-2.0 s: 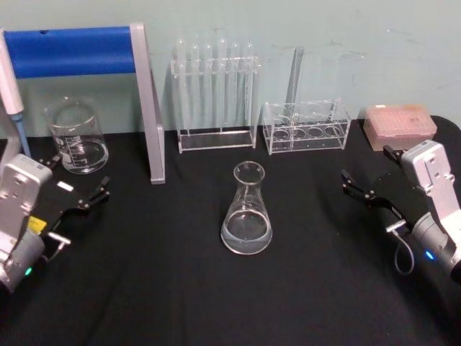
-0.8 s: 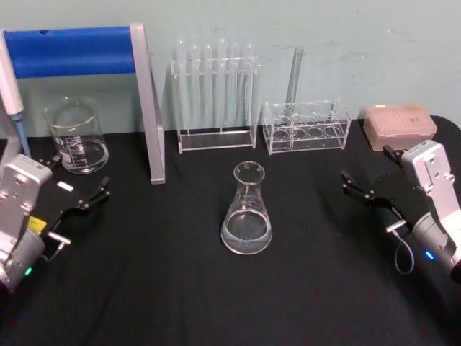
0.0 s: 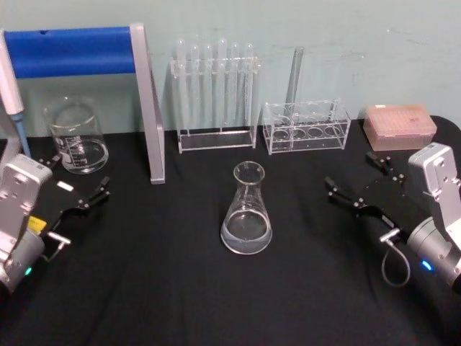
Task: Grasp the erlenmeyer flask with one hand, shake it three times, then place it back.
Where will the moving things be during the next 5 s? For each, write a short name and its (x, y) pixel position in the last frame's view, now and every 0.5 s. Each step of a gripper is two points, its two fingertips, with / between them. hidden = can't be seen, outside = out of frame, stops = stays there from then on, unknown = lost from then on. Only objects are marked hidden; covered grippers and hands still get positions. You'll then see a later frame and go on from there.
glass erlenmeyer flask: (247, 211) (247, 211) (247, 211) (247, 211) (247, 211) (247, 211) (247, 209) (249, 198) (251, 187) (257, 158) (261, 148)
robot's right gripper: (329, 181)/(368, 156) (294, 200)/(330, 173) (272, 211)/(304, 182) (248, 212)/(278, 181) (234, 198)/(264, 168) (230, 192)/(261, 163) (232, 189)/(258, 165) (238, 184)/(252, 170) (243, 166)/(258, 154) (252, 122)/(268, 110) (256, 115)/(273, 103)

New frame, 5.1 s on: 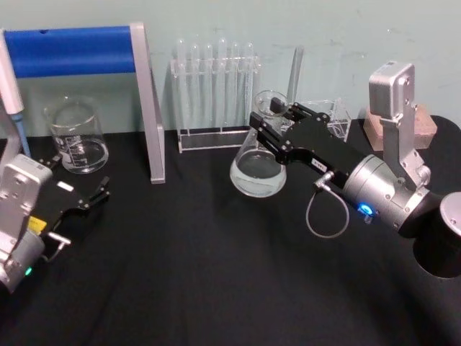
glass erlenmeyer flask: (261, 147) (260, 148) (259, 150) (258, 152) (257, 153) stops
robot's right gripper: (256, 115)/(274, 103) (255, 116)/(272, 104) (253, 117)/(271, 105) (252, 119)/(269, 107) (250, 121)/(267, 109) stops

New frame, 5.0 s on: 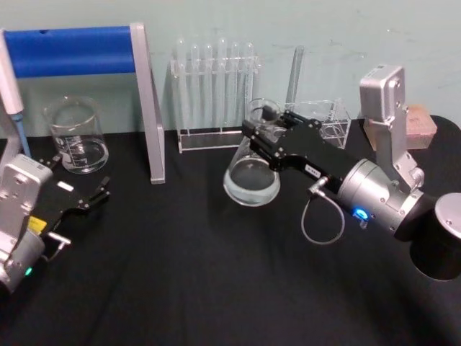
glass erlenmeyer flask: (255, 156) (213, 198) (183, 236) (201, 210) (241, 167) (278, 139) (270, 146) (233, 175) (195, 204) (248, 151) (303, 118)
robot's right gripper: (248, 124)/(265, 111) (202, 164)/(217, 148) (161, 218)/(174, 195) (181, 183)/(196, 164) (251, 115)/(268, 102) (291, 94)/(310, 84) (252, 113)/(269, 101) (188, 166)/(203, 148) (182, 173)/(197, 155) (238, 119)/(255, 106) (296, 87)/(315, 77)

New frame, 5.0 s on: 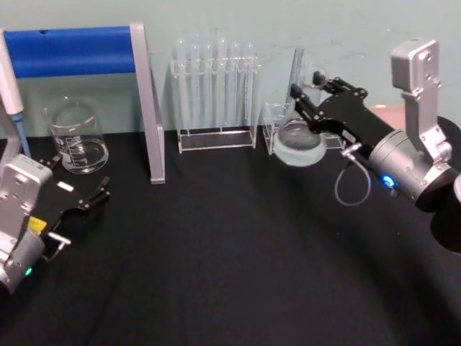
glass erlenmeyer flask: (303, 118) (287, 123) (223, 170) (193, 207) (205, 195) (242, 156) (280, 134) (280, 133) (255, 146) (240, 169) (235, 193)
robot's right gripper: (296, 87)/(315, 77) (280, 91)/(299, 81) (209, 138)/(226, 122) (174, 184)/(189, 163) (193, 161)/(208, 143) (233, 123)/(250, 109) (274, 101)/(292, 90) (279, 98)/(297, 87) (242, 116)/(259, 103) (228, 140)/(244, 126) (224, 167)/(239, 153)

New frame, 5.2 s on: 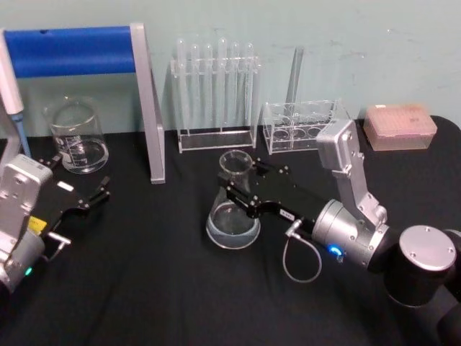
glass erlenmeyer flask: (233, 203) (232, 214) (231, 224) stops
robot's right gripper: (223, 175)/(238, 161) (221, 189)/(235, 175) (219, 197)/(233, 183) (219, 197)/(233, 184) (212, 204)/(240, 178) (218, 209)/(248, 178) (266, 226)/(293, 191) (314, 159)/(355, 137) stops

